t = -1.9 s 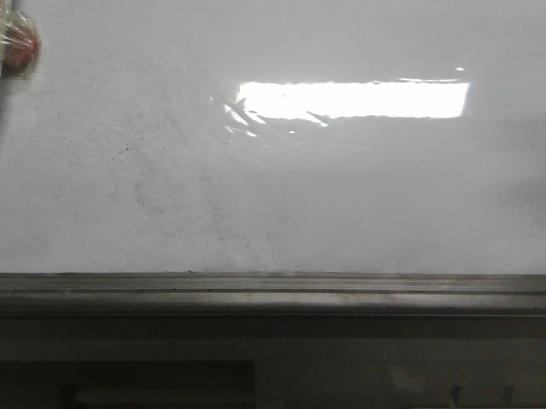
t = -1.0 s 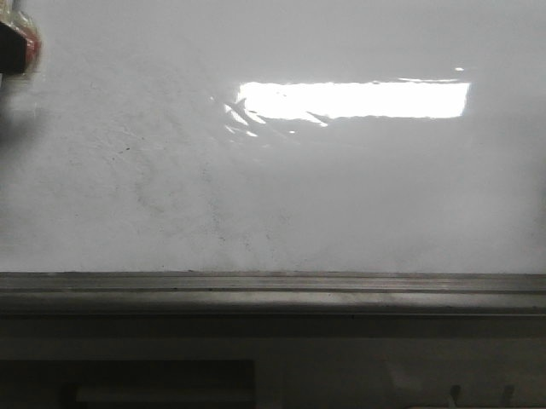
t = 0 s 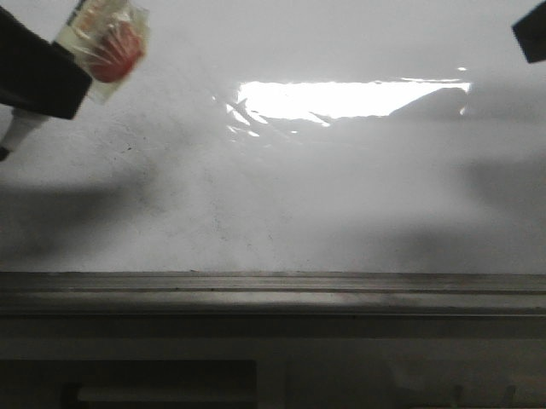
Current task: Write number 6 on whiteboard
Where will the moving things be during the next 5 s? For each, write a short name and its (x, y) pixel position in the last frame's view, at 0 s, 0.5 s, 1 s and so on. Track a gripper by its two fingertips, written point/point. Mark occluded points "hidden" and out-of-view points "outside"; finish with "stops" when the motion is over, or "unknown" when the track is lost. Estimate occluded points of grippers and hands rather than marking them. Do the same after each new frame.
black whiteboard marker with taped red magnet: (78, 41) (267, 92) (288, 55) (336, 32) (385, 9) (434, 0) (403, 39) (427, 44) (403, 45) (382, 49) (337, 22)
left gripper: (83, 98)/(60, 78) (240, 173)/(222, 143) (264, 130)/(247, 101) outside outside outside outside outside outside outside outside
right gripper: (520, 44)/(544, 47) (369, 2)/(384, 0) (339, 47)/(346, 13) outside outside outside (411, 26)/(429, 38) (448, 20)/(468, 32) (422, 22)/(442, 34) (415, 19)/(433, 32) (380, 0)/(391, 0)

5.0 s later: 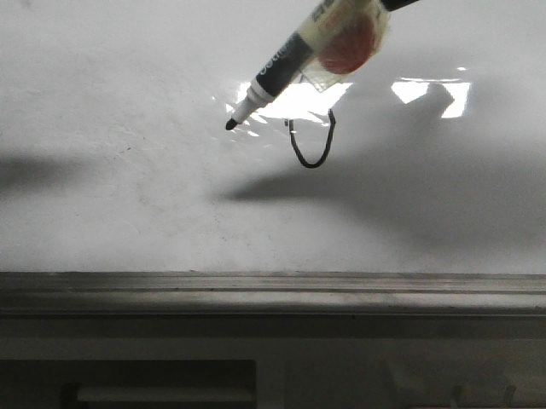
black whiteboard marker with taped red magnet: (337, 22) (319, 22) (304, 21) (284, 6) (122, 0) (100, 14) (116, 17) (124, 21) stops
left gripper: outside outside (288, 77)/(255, 74) (276, 66)/(247, 54) (136, 12)/(107, 10) (119, 57)/(88, 58) (138, 73)/(102, 75) (162, 55)/(97, 69) outside outside outside
right gripper: (380, 0)/(391, 0) (363, 0)/(375, 0) (350, 0)/(363, 0) (361, 5)/(379, 0) (476, 3)/(499, 0) (496, 54)/(525, 72) (493, 65)/(523, 89) (494, 63)/(524, 86) outside outside outside

